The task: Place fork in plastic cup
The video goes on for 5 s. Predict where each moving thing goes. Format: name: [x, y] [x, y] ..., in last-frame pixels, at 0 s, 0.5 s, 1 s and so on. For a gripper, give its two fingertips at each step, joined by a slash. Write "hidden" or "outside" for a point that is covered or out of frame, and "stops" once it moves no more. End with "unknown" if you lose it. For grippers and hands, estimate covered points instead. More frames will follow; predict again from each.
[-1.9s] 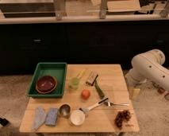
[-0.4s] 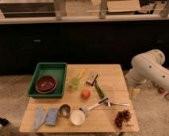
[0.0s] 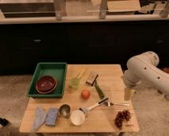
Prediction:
robot's right gripper: [126, 99]/[122, 80] [124, 100]/[119, 81] [122, 102]/[117, 83] [118, 105]/[113, 86] [115, 107]/[110, 89] [115, 108]/[110, 90] [111, 109]/[106, 91] [114, 110]/[108, 92] [114, 110]/[109, 92] [114, 110]/[111, 93] [115, 111]/[113, 94]

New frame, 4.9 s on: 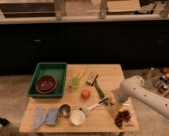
robot's right gripper: [115, 111]/[112, 93] [115, 112]/[113, 95] [116, 113]/[115, 96] [116, 113]/[115, 96] [116, 113]/[115, 99] [116, 108]/[116, 103] [117, 106]/[117, 105] [118, 105]/[118, 103] [119, 104]/[119, 102] [118, 104]/[118, 102] [119, 107]/[118, 102]

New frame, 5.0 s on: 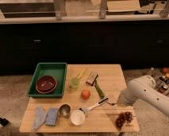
metal fork: [119, 105] [120, 105] [120, 106] [121, 107] [121, 107] [121, 108] [121, 108] [118, 107] [109, 100] [99, 93] [93, 90]
robot's right gripper: [119, 107]/[118, 102] [120, 107]/[119, 103] [122, 108]/[121, 104] [122, 109]/[121, 105] [123, 109]/[123, 107] [124, 112]/[123, 106] [123, 113]/[122, 108] [118, 107]/[118, 106] [109, 101]/[109, 100] [100, 94]/[100, 93] [94, 91]/[93, 90]

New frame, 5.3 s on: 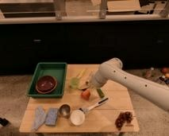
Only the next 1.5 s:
metal fork: [90, 88] [81, 84] [76, 82] [74, 81]
robot's right gripper: [90, 88]/[89, 87] [81, 85]/[81, 84] [76, 83]/[75, 82] [74, 82]/[73, 81]

